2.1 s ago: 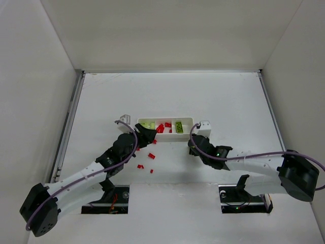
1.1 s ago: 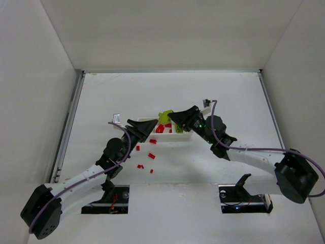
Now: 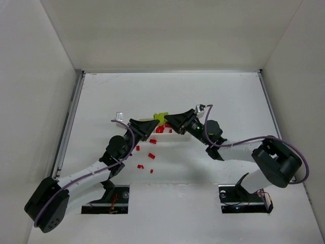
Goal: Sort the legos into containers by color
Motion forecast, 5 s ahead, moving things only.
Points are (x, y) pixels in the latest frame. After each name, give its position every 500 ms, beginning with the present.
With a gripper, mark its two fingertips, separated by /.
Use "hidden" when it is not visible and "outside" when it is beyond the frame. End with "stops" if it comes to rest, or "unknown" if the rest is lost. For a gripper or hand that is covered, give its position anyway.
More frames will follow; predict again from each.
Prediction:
small green lego brick: (166, 115) hidden hidden hidden (186, 130) hidden hidden hidden (186, 130) hidden hidden
green lego brick: (162, 117) (158, 116) (165, 120) (170, 122) (173, 121) (175, 122) (180, 122) (182, 125) (184, 127) hidden hidden
green lego brick: (157, 118) (154, 116) (161, 121) (165, 122) (168, 121) (170, 122) (167, 119) (164, 118) (173, 120) hidden hidden
robot's left gripper: (156, 121)/(157, 119) (152, 119)/(154, 117) (162, 126)/(164, 124) (165, 125)/(167, 123) (168, 124)/(170, 122) (170, 125)/(171, 123) (167, 123)/(168, 121) (163, 123)/(165, 121) (170, 123)/(174, 122) (188, 122)/(193, 122) (184, 127)/(194, 128)
robot's right gripper: (166, 116)/(166, 119) (179, 120)/(180, 123) (184, 120)/(189, 122) (184, 119)/(192, 121) (175, 121)/(180, 124) (173, 122)/(174, 123) (181, 120)/(182, 122) (183, 122)/(187, 124) (185, 120)/(192, 123) (199, 124)/(206, 127) (204, 128)/(209, 130)

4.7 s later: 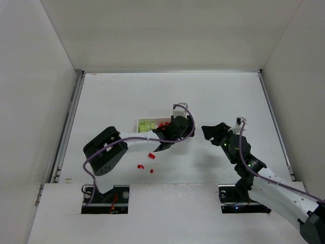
robot's left gripper: (186, 127)/(194, 127) (178, 124)/(185, 125) (144, 138)/(151, 137) (137, 145)/(145, 144) (136, 146)/(143, 145) (135, 138)/(138, 136) (133, 134)/(136, 133) (143, 130)/(146, 129) (161, 126)/(164, 125) (156, 123)/(163, 121) (148, 140)/(157, 139)
robot's right gripper: (203, 126)/(209, 129) (195, 137)/(196, 137) (164, 151)/(171, 148) (158, 157)/(165, 153) (157, 160)/(164, 156) (153, 160)/(162, 155) (147, 158)/(154, 153) (153, 155)/(155, 154) (172, 143)/(174, 143) (170, 130)/(172, 130) (160, 126)/(167, 125)

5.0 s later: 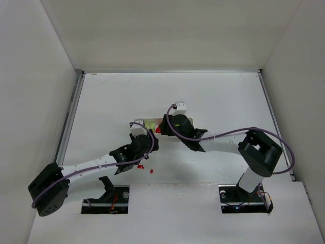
robot's left gripper: (148, 141)/(157, 139) (146, 145)/(157, 144) (149, 141)/(158, 140) (151, 140)/(157, 139) (155, 140)/(162, 141) (160, 128)/(167, 128) (157, 124)/(167, 123) (139, 132)/(146, 130) (125, 143)/(131, 141) (125, 144)/(130, 142) (128, 145)/(133, 143)
robot's right gripper: (160, 126)/(167, 125) (164, 126)/(172, 125) (166, 128)/(174, 127) (167, 128)/(175, 127) (173, 128)/(181, 127) (180, 137)/(186, 136) (174, 158)/(179, 156) (150, 176)/(154, 172) (148, 174)/(152, 171) (149, 169)/(152, 167) (157, 163)/(159, 162)

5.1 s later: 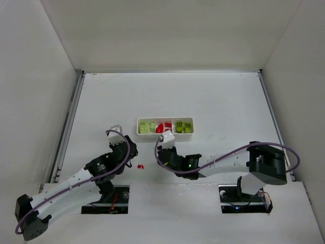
robot's left gripper: (129, 146)/(135, 144) (136, 154)/(143, 154) (138, 162)/(143, 162) (141, 167)/(145, 167) (143, 167)/(147, 167) (140, 169)/(143, 169) (141, 167)/(146, 167) (143, 165)/(147, 165) (152, 157)/(154, 157) (163, 126)/(165, 125) (158, 121)/(166, 120)
robot's right gripper: (160, 154)/(162, 153) (167, 127)/(169, 126) (158, 124)/(165, 122) (159, 124)/(166, 122) (167, 122)/(174, 120) (170, 122)/(177, 120) (170, 123)/(177, 122) (171, 123)/(178, 122) (181, 119)/(188, 119) (194, 128)/(200, 128) (183, 141)/(188, 140)

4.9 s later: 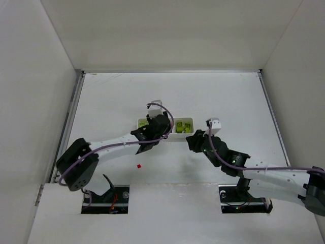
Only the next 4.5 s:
tiny red lego piece: (139, 166) (139, 166) hidden hidden hidden hidden hidden (164, 130) stops
robot's left gripper: (161, 123)/(169, 122) (123, 116)/(130, 112) (117, 123)/(124, 119) (116, 123)/(122, 119) (112, 125)/(119, 119) (115, 131)/(125, 124) (115, 137)/(127, 128) (114, 138)/(129, 127) (114, 140)/(130, 130) unknown
robot's right gripper: (186, 138)/(191, 137) (146, 166)/(153, 162) (135, 169)/(141, 164) (137, 166)/(142, 163) (143, 167)/(145, 165) (164, 126)/(166, 126) (162, 125)/(168, 124) (176, 122)/(191, 121) (203, 132)/(218, 136) unknown

